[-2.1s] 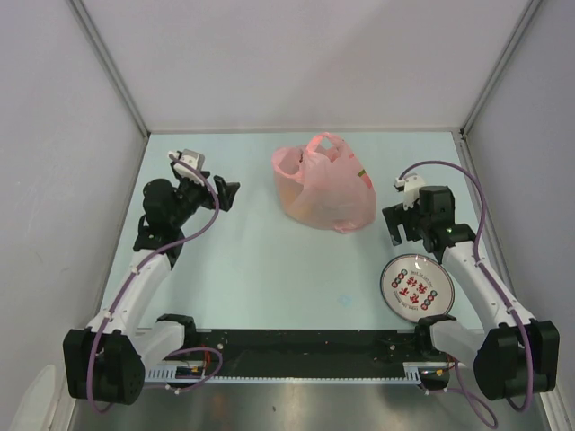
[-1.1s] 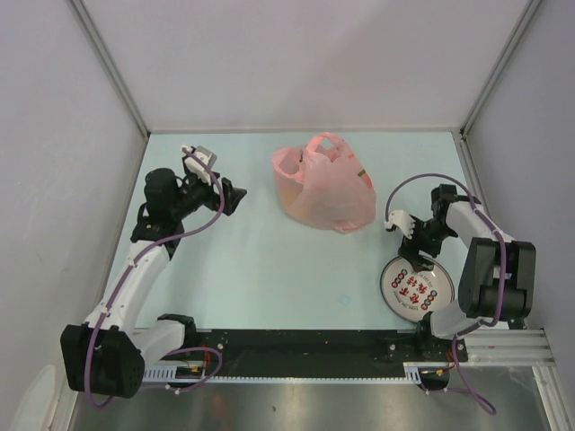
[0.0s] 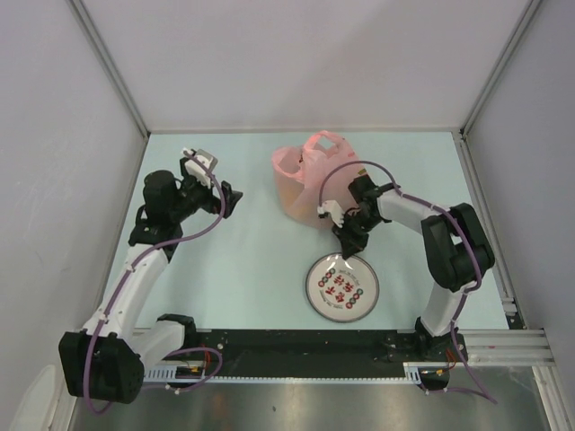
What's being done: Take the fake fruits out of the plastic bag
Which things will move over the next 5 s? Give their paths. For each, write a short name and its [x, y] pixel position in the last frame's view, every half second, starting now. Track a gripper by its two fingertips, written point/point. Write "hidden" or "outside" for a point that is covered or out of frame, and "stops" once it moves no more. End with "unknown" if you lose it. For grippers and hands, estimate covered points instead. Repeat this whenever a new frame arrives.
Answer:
pink plastic bag: [323, 183] [321, 180] [324, 186] [324, 186] [309, 146] [298, 133] [301, 150] [306, 154] [311, 157] stops
white plate with red print: [342, 287] [323, 271] stops
green melon with stem: hidden hidden hidden hidden [314, 149] [316, 148] [320, 152] [324, 160] [329, 168] stops
yellow mango: hidden hidden hidden hidden [277, 145] [283, 149] hidden hidden hidden [297, 174] [297, 174]
orange tangerine: hidden hidden hidden hidden hidden [321, 129] [322, 133] [325, 141] [328, 148] stops
robot's left gripper: [216, 177]/[242, 192] [218, 177]/[244, 191] [242, 158]/[261, 159] [269, 164]/[283, 157] [268, 94]/[268, 94] [246, 94]/[249, 93] [232, 173]/[255, 176] [279, 167]/[290, 195] [292, 186]/[294, 192] [277, 155]/[288, 172] [278, 172]/[286, 188]
robot's right gripper: [345, 255]/[345, 255] [323, 241]/[331, 223] [301, 164]/[318, 150] [305, 149]/[324, 140] [329, 88]/[329, 88] [353, 75]/[353, 75] [348, 169]/[348, 169] [353, 166]/[353, 166] [357, 168]/[357, 168] stops

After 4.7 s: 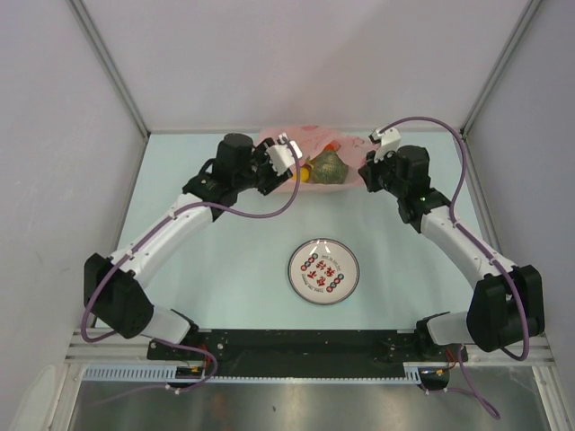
pink plastic bag: [314, 158] [315, 159] [305, 154] [291, 152] [292, 165] [291, 174] [288, 174] [286, 175] [287, 178] stops
green melon with stem: [329, 169] [329, 169] [325, 165] [319, 165] hidden hidden hidden hidden [314, 182] [312, 184] [300, 191]
yellow mango: [297, 174] [297, 174] [293, 174] [288, 171] [285, 178] [282, 185] [281, 186] [281, 186] [282, 191] [284, 188] [283, 187]
dark red apple: hidden hidden hidden [258, 161] [258, 175] [258, 187] stops
orange tangerine: [330, 149] [330, 149] [324, 148] [315, 150] hidden hidden hidden hidden hidden hidden hidden
round yellow citrus fruit: hidden hidden hidden [276, 152] [274, 163] [273, 172] stops
robot's left gripper: [275, 159]/[285, 176] [281, 177]/[287, 189] [273, 121]/[273, 121] [234, 130]/[234, 130] [249, 182]/[249, 182] [249, 189]/[249, 189] [248, 194]/[248, 194] [246, 193]/[246, 193] [247, 193]/[247, 193] [249, 189]/[249, 189] [246, 188]/[246, 188]
robot's right gripper: [360, 170]/[360, 170] [361, 172]/[362, 171] [357, 143]/[357, 143] [348, 152]/[348, 152] [314, 175]/[330, 157] [289, 185]/[294, 177] [276, 164]/[286, 150] [288, 176]/[295, 161] [296, 174]/[296, 174] [294, 167]/[294, 167] [280, 186]/[280, 186]

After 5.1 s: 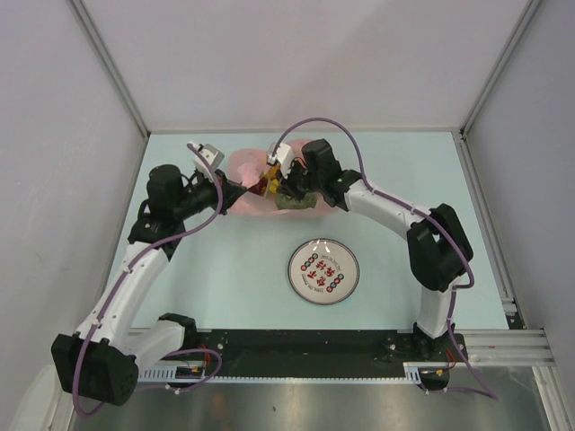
green melon with stem: [296, 193] [299, 199] [314, 230] [308, 257] [305, 263] stops
robot's left gripper: [245, 187]/[246, 187] [247, 186]/[248, 187] [249, 176]/[251, 177] [246, 167]/[249, 169] [243, 171]/[247, 174] [243, 175]/[247, 178] [243, 176]/[247, 178] [242, 177]/[246, 179] [236, 192]/[240, 195] [230, 206]/[231, 207] [231, 216]/[231, 216]
robot's right gripper: [278, 188]/[278, 188] [281, 183]/[281, 183] [296, 210]/[296, 210] [292, 255]/[292, 255] [290, 256]/[290, 256] [289, 258]/[290, 251] [287, 259]/[291, 241] [280, 232]/[285, 213] [284, 191]/[293, 182] [297, 201]/[313, 186] [285, 195]/[302, 177]

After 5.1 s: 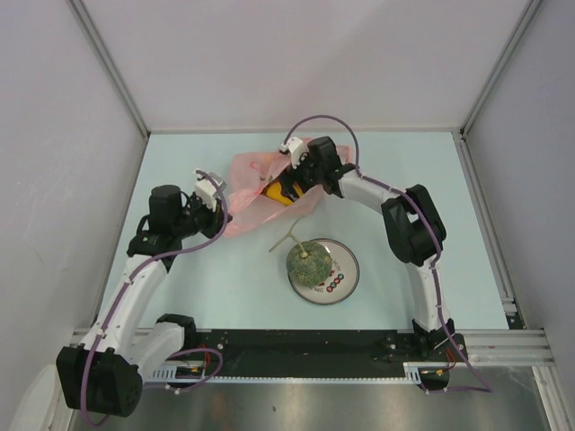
green melon with stem: [309, 264] [309, 264] [309, 264] [309, 264] [309, 264] [309, 264] [309, 264] [308, 267] [307, 273] [303, 276] [305, 266]
yellow mango: [284, 193] [286, 194] [288, 203] [282, 182] [304, 199] [345, 232] [341, 242] [330, 246] [325, 250] [323, 252] [328, 250]
robot's left gripper: [231, 216]/[231, 216] [231, 216]/[231, 216] [232, 215]/[232, 215] [233, 214]/[233, 214] [235, 209]/[235, 209] [236, 209]/[236, 209] [236, 205]/[236, 205] [236, 201]/[236, 201] stops
robot's right gripper: [283, 193]/[299, 175] [283, 202]/[297, 184] [286, 211]/[295, 197] [285, 197]/[292, 181] [307, 217]/[313, 198] [351, 249]/[360, 233] [345, 259]/[355, 246] [333, 262]/[342, 249] [327, 264]/[336, 251] [323, 264]/[335, 244] [328, 255]/[341, 235]

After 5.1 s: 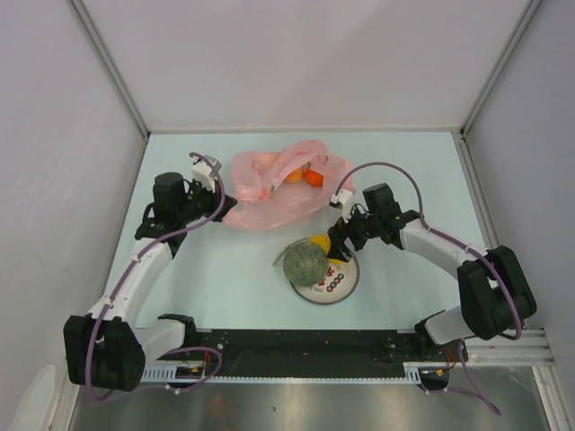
pink plastic bag: [287, 186] [287, 186] [288, 183] [291, 177] [322, 179] [317, 185] [301, 190] [299, 186] [300, 181] [291, 187] [286, 191]
dark red apple: hidden hidden hidden [260, 183] [286, 190] [284, 193] [283, 194] [281, 191] [277, 188] [274, 190] [269, 193]
orange tangerine: [314, 177] [314, 177] [314, 177] [319, 176] [346, 179] hidden hidden [321, 190] [319, 190] [314, 190] hidden
orange-red peach: [293, 172] [293, 172] [293, 172] [296, 172] [322, 180] [322, 184] hidden hidden hidden hidden hidden
round yellow citrus fruit: [268, 163] [268, 163] [268, 163] [276, 169] [301, 180] [302, 182] hidden hidden hidden hidden hidden
robot's left gripper: [235, 200]/[236, 200] [235, 200]/[236, 200] [236, 194]/[236, 194] [237, 178]/[237, 178] [262, 190]/[262, 190] [254, 198]/[254, 198] [243, 222]/[243, 222] [241, 217]/[241, 217] [236, 181]/[236, 181] [237, 211]/[237, 211] [237, 220]/[237, 220]
robot's right gripper: [328, 255]/[341, 235] [318, 224]/[331, 203] [295, 177]/[304, 169] [332, 176]/[341, 171] [370, 165]/[382, 158] [320, 201]/[328, 191] [289, 192]/[303, 178] [281, 191]/[299, 176] [285, 193]/[297, 184] [264, 192]/[284, 176] [262, 198]/[281, 181]

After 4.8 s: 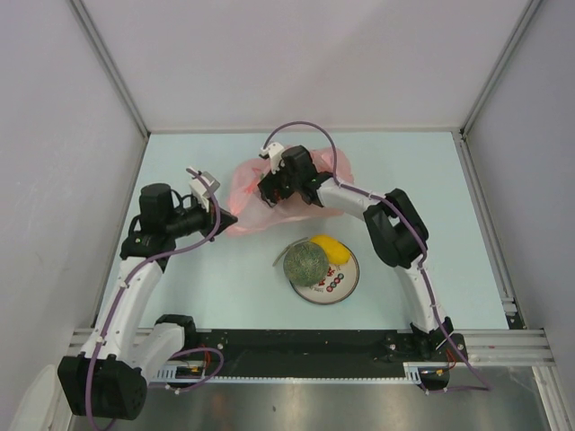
pink plastic bag: [287, 190] [284, 191] [284, 191] [293, 186] [301, 184] [299, 183] [294, 190] stops
dark red apple: [270, 193] [267, 192] [267, 193] [277, 190] [290, 188] [299, 187] [297, 196] [294, 196] [296, 194] [295, 191] hidden
robot's right gripper: [264, 197]/[283, 180] [259, 195]/[275, 179] [260, 197]/[270, 183] [270, 193]/[280, 179] [289, 198]/[300, 182] [297, 196]/[308, 181] [297, 210]/[313, 190] [293, 204]/[310, 186] [293, 202]/[305, 188] [297, 202]/[306, 184] [301, 206]/[314, 190]

